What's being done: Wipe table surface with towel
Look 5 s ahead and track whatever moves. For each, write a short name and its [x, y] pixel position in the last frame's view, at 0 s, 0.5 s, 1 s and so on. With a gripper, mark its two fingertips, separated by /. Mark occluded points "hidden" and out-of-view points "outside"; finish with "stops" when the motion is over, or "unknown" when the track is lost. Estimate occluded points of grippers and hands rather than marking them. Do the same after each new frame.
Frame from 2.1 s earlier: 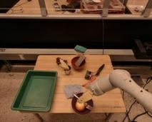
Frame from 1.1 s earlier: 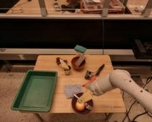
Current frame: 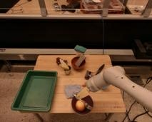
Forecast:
robot's right gripper: [84, 85]/[77, 97] [80, 73]/[72, 85] [76, 72]/[68, 85] [75, 76]/[67, 89] [74, 81]/[67, 94] [73, 83]/[66, 96] [71, 88]/[69, 92] [71, 90]/[70, 91] [73, 86]/[69, 92] [74, 79]/[66, 92] [73, 81]/[66, 94]

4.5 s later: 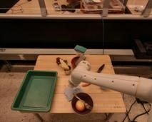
grey-blue towel: [73, 93] [73, 93] [73, 93] [73, 93] [74, 92] [76, 89] [75, 88] [73, 84] [71, 85] [70, 90] [73, 89]
robot's right gripper: [74, 79]/[66, 92] [73, 81]/[66, 94] [73, 83]/[66, 96] [74, 84]/[66, 97] [74, 86]/[67, 97] [72, 89]/[70, 93] [72, 91]/[71, 92] [70, 82]/[69, 83] [66, 82]/[66, 82] [66, 89]/[66, 90] [70, 89]/[70, 90]

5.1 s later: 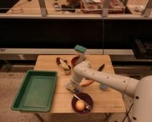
grey-blue towel: [74, 88] [71, 84] [73, 87] [76, 89] [76, 87] [71, 87] [65, 92] [69, 93] [72, 86] [69, 84] [69, 90]
robot's right gripper: [71, 87]/[70, 88] [67, 83]/[66, 84] [62, 91]/[62, 91] [71, 91]/[71, 92] [73, 86]/[73, 87] [69, 86]/[68, 86] [61, 91]/[61, 91] [67, 94]/[67, 95] [69, 85]/[69, 85] [66, 82]/[66, 83] [66, 91]/[65, 92]

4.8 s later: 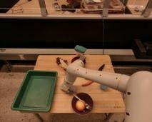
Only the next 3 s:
grey-blue towel: [68, 88] [71, 92] [76, 84] [68, 84] [67, 91] [74, 89] [72, 83]
robot's right gripper: [65, 88]/[65, 89] [69, 92]/[69, 93] [72, 83]/[72, 84] [65, 81]/[64, 82] [64, 90]/[64, 91] [70, 89]/[70, 90] [68, 82]/[68, 83]

